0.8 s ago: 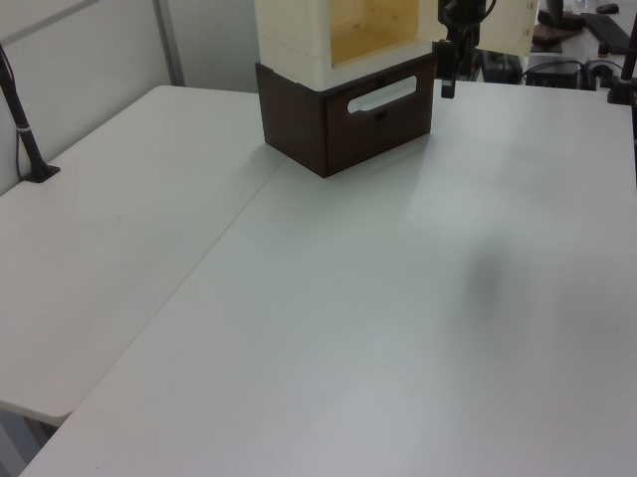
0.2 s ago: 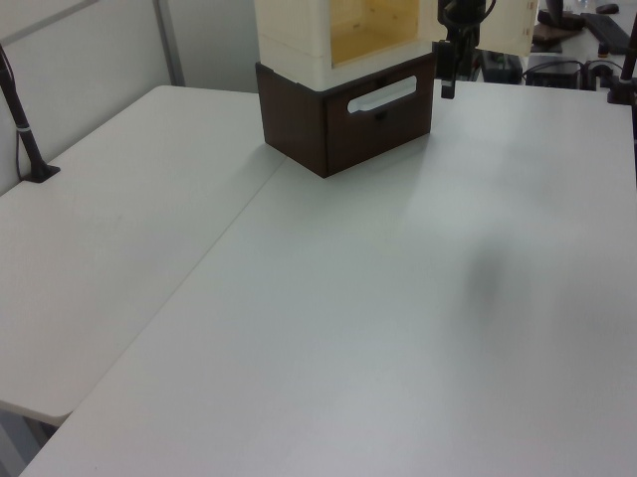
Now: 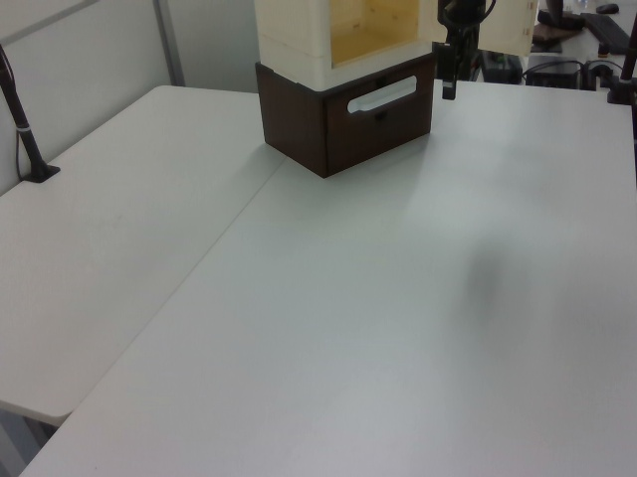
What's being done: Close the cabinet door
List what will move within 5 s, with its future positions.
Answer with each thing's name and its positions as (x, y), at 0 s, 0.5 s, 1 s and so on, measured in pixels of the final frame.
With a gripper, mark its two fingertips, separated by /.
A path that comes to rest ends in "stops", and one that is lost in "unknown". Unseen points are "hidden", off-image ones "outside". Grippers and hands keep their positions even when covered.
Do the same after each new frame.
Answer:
cream cabinet door with brown handle: (478, 16) (478, 16) (478, 16) (478, 16) (478, 16) (478, 16) (478, 16) (469, 19) (434, 24) (405, 25) (382, 21)
gripper: (462, 80)/(448, 99) (456, 94)/(455, 95) (456, 83)/(456, 83) (464, 21)/(464, 21) outside outside outside outside outside outside outside

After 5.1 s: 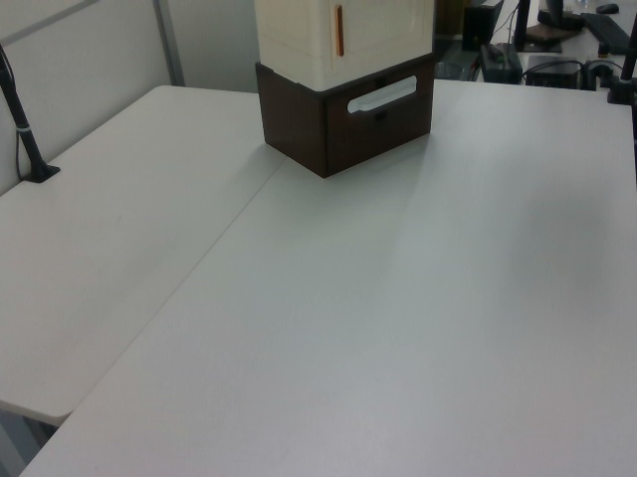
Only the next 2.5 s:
gripper: outside outside (398, 47)/(398, 47) (429, 82)/(429, 82) (456, 86)/(455, 90) (462, 74)/(455, 94)

